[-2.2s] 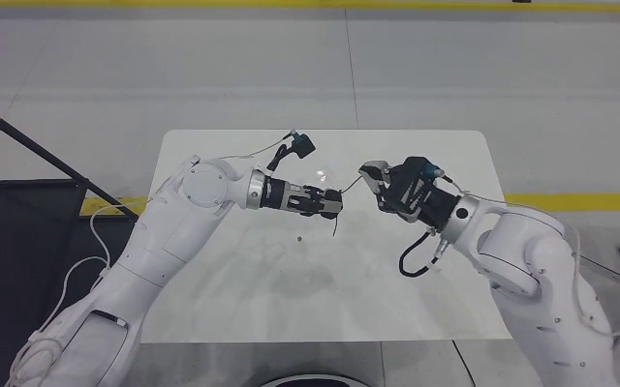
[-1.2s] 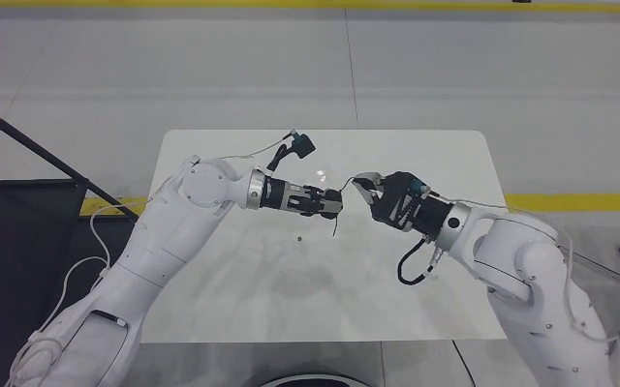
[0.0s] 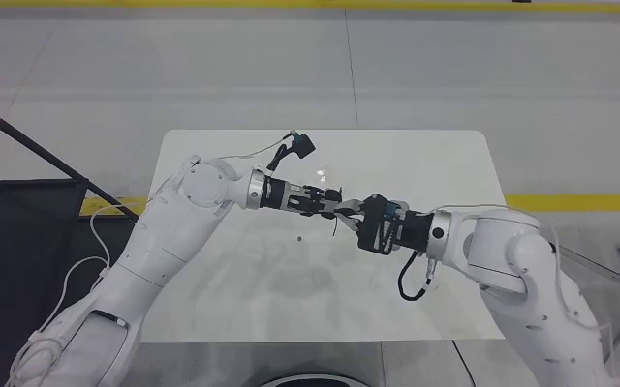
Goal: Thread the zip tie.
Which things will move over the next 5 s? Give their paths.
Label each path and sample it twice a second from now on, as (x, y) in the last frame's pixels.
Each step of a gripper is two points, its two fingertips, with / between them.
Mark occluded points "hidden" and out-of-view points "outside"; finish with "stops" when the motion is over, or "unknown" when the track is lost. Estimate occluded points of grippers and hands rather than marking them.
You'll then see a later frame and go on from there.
black zip tie: (340, 206) (342, 206) (342, 204) (342, 200) (342, 197) (340, 179) (339, 178) (341, 180) stops
robot's left gripper: (344, 207)/(344, 207) (345, 207)/(345, 207) (346, 211)/(346, 211) (347, 209)/(347, 209) (345, 199)/(345, 199) (342, 177)/(342, 177) (343, 177)/(343, 177) (344, 177)/(344, 178) (347, 178)/(347, 179) stops
robot's right gripper: (333, 212)/(333, 211) (341, 196)/(341, 195) (356, 169)/(356, 169) (348, 178)/(349, 177) (343, 189)/(354, 169) (362, 202)/(397, 159) (362, 208)/(394, 169) (364, 206)/(379, 188) (352, 213)/(363, 199) (344, 206)/(351, 198) (340, 207)/(347, 200)

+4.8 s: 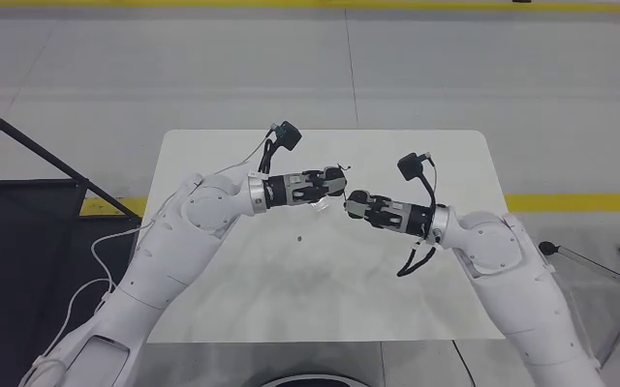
black zip tie: (344, 184) (344, 184) (344, 184) (356, 172) (365, 177) (358, 192) (347, 214) stops
robot's left gripper: (348, 180)/(348, 180) (348, 181)/(348, 181) (348, 180)/(349, 181) (326, 179)/(336, 199) (308, 172)/(297, 170) (315, 180)/(298, 165) (336, 195)/(314, 171) (346, 195)/(339, 184) (349, 198)/(344, 189) (347, 194)/(347, 194) (338, 189)/(338, 189)
robot's right gripper: (343, 204)/(346, 200) (340, 205)/(345, 200) (343, 202)/(343, 202) (355, 195)/(355, 194) (365, 207)/(365, 207) (355, 216)/(355, 216) (346, 233)/(346, 232) (348, 234)/(348, 234) (349, 236)/(349, 236) (350, 238)/(350, 237) (360, 233)/(360, 233)

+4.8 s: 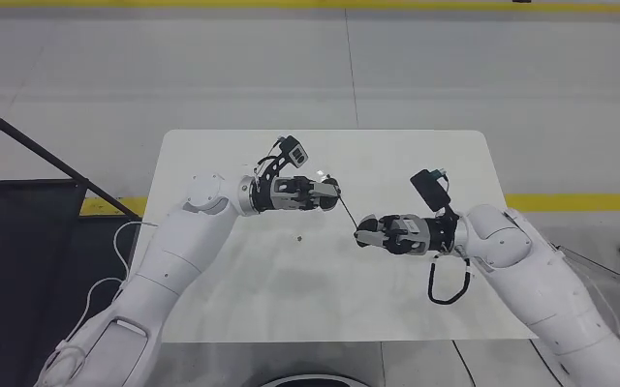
black zip tie: (347, 211) (352, 208) (361, 206) (355, 201) (348, 196) (342, 192) (336, 194) (330, 196) (329, 197) hidden hidden
robot's left gripper: (342, 191)/(342, 190) (334, 188)/(334, 188) (332, 191)/(332, 191) (332, 193)/(332, 193) (317, 186)/(314, 166) (299, 191)/(299, 163) (291, 188)/(294, 156) (273, 187)/(277, 153) (273, 187)/(277, 153) (264, 190)/(263, 153) (263, 190)/(262, 153)
robot's right gripper: (354, 234)/(354, 234) (370, 232)/(369, 231) (389, 223)/(389, 223) (388, 230)/(388, 230) (370, 233)/(370, 232) (358, 218)/(358, 218) (358, 217)/(358, 216) (359, 213)/(359, 213) (349, 212)/(349, 212) (349, 213)/(350, 213) (342, 209)/(343, 209)

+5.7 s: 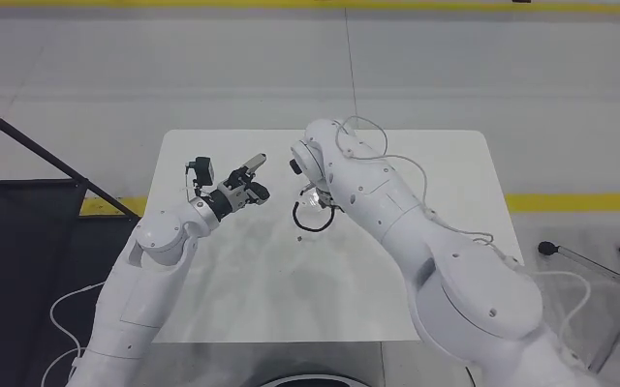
robot's left gripper: (263, 190)/(262, 153) (263, 190)/(262, 153) (263, 190)/(262, 153) (263, 190)/(262, 153) (263, 190)/(262, 153) (263, 190)/(262, 153) (263, 190)/(262, 153) (263, 190)/(262, 153) (259, 182)/(256, 146) (257, 176)/(254, 140) (261, 174)/(260, 138)
robot's right gripper: (336, 206)/(337, 206) (322, 209)/(344, 196) (326, 198)/(346, 187) (333, 168)/(353, 155) (334, 172)/(365, 150) (326, 157)/(361, 133) (327, 137)/(356, 108) (325, 134)/(353, 104) (321, 120)/(349, 87) (319, 124)/(343, 87) (333, 171)/(361, 122)

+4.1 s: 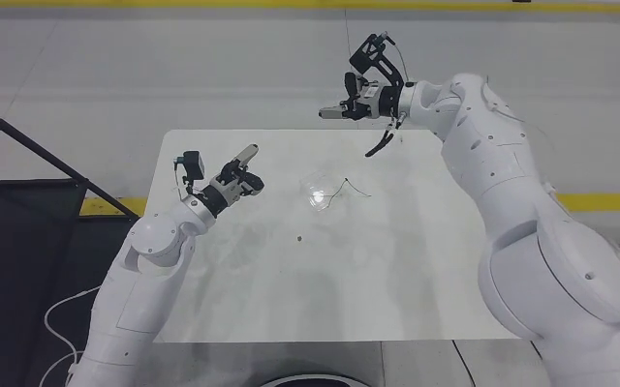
black zip tie: (348, 190) (348, 190) (348, 190) (348, 190) (348, 190) (348, 190) (348, 190) (346, 188) (337, 188) (326, 188) (320, 187)
robot's right gripper: (320, 116)/(348, 81) (320, 127)/(342, 89) (344, 186)/(374, 134) (354, 201)/(385, 147) (345, 209)/(373, 170) (346, 201)/(368, 175) (346, 197)/(360, 180) (349, 187)/(352, 183) (344, 171)/(344, 171) (329, 181)/(329, 180) (325, 182)/(326, 182)

